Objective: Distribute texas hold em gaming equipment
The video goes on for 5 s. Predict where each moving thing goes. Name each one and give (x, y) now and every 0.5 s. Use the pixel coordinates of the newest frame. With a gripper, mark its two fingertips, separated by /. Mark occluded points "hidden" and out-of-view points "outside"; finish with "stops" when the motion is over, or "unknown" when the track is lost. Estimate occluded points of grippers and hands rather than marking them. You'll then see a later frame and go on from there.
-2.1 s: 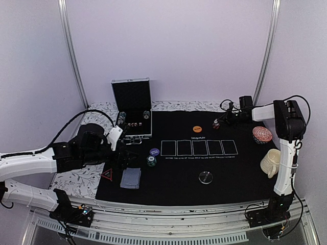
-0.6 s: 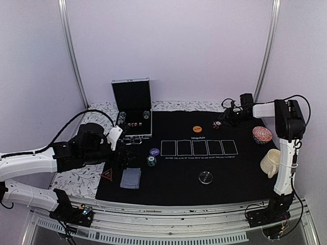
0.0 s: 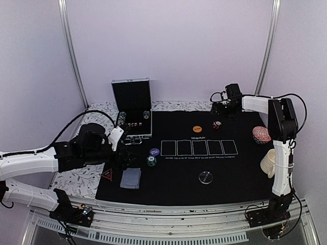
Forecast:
left gripper: (139, 156)/(130, 166) (140, 158)/(130, 168) (140, 158)/(130, 168) (140, 158)/(130, 168) (140, 158)/(130, 167) (147, 123)/(137, 131) (143, 108)/(134, 114) (145, 111)/(139, 116) (148, 113)/(144, 118) stops
right gripper: (212, 112)/(225, 117) (212, 122)/(223, 125) (212, 124)/(219, 127) (212, 124)/(218, 127) (209, 123)/(222, 125) (216, 94)/(223, 104) (225, 95)/(217, 109) (224, 101)/(215, 114) (223, 103)/(214, 117) (222, 106)/(213, 119) (222, 107)/(213, 119)

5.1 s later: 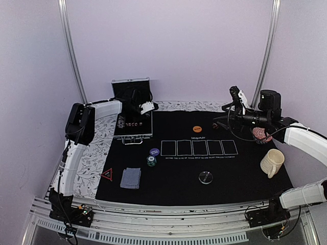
black and white poker chip: (147, 114) (147, 114) (147, 114) (147, 113) (152, 108) (157, 102) (175, 121) (175, 119) (175, 119) (175, 118) (183, 116)
left gripper: (148, 113)/(146, 116) (148, 113)/(146, 115) (148, 113)/(146, 115) (148, 112)/(146, 115) (152, 107)/(150, 110) (156, 100)/(155, 103) (173, 119)/(173, 121) (174, 118)/(174, 120) (174, 117)/(174, 120) (174, 117)/(174, 120) (167, 112)/(166, 117)
right gripper: (222, 107)/(213, 119) (222, 108)/(213, 120) (222, 109)/(213, 120) (222, 110)/(213, 121) (222, 105)/(212, 116) (221, 99)/(209, 110) (188, 108)/(190, 115) (172, 108)/(175, 118) (169, 109)/(174, 119) (172, 114)/(174, 119) (181, 114)/(182, 117)

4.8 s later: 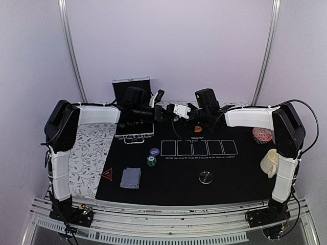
black and white poker chip: (175, 118) (197, 112) (211, 113) (216, 120) (216, 121) stops
left gripper: (174, 116)/(173, 120) (156, 106)/(152, 112) (146, 103)/(139, 110) (144, 108)/(137, 115) (144, 109)/(137, 115) (144, 109)/(137, 116) (144, 109)/(137, 116) (144, 110)/(137, 116) (139, 113)/(132, 122) (129, 119)/(122, 133) (122, 122)/(115, 139)
right gripper: (173, 116)/(174, 119) (194, 110)/(197, 113) (210, 111)/(212, 114) (215, 118)/(217, 120) (215, 119)/(217, 121) (215, 119)/(217, 121) (214, 119)/(218, 122) (213, 119)/(219, 123) (218, 104)/(220, 110) (228, 74)/(221, 84) (230, 71)/(217, 81)

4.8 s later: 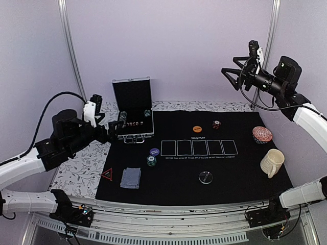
left gripper: (124, 122)/(117, 139) (121, 122)/(113, 140) (139, 169)/(134, 183) (141, 170)/(137, 185) (143, 170)/(138, 185) (144, 171)/(139, 185) (143, 169)/(138, 184) (142, 170)/(138, 185) (144, 173)/(138, 187) (144, 174)/(138, 188) (142, 175)/(135, 188)
right gripper: (234, 59)/(222, 70) (226, 83)/(212, 91) (203, 120)/(210, 134) (204, 126)/(211, 139) (204, 127)/(211, 141) (203, 128)/(211, 142) (202, 129)/(210, 143) stops

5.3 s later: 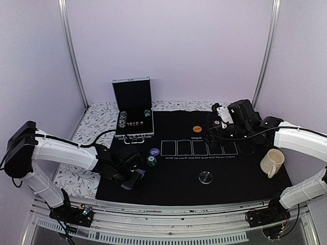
blue-backed card deck: (133, 179) (141, 161) (144, 162) (145, 164) (145, 164) (146, 164) (147, 164) (148, 165) stops
blue-backed playing card: (133, 178) (141, 160) (144, 162) (145, 164) (146, 164) (147, 164) (148, 164) (149, 165) stops
left gripper: (141, 175)/(133, 188) (143, 161)/(140, 167) (146, 160)/(143, 170) (147, 162)/(143, 171) (147, 162)/(143, 171) (147, 162)/(144, 171) (148, 162)/(145, 171) (149, 163)/(145, 172) stops
right gripper: (201, 132)/(210, 145) (191, 135)/(202, 144) (169, 149)/(174, 157) (153, 155)/(155, 163) (151, 156)/(153, 163) (149, 156)/(151, 164) stops

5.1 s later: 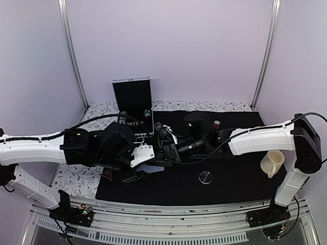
blue-backed playing card: (150, 166) (150, 165) (150, 165) (151, 165) (151, 165) (151, 164) (153, 165) (154, 166) (155, 166) (156, 164) (157, 163)
right gripper: (148, 157)/(150, 164) (156, 157)/(157, 164) (159, 158)/(161, 164) (160, 158)/(161, 164) (160, 159)/(162, 164) (161, 160)/(162, 164) (161, 160)/(162, 163) (162, 160)/(163, 163) (163, 159)/(164, 162) (164, 158)/(165, 161) (166, 158)/(167, 160)

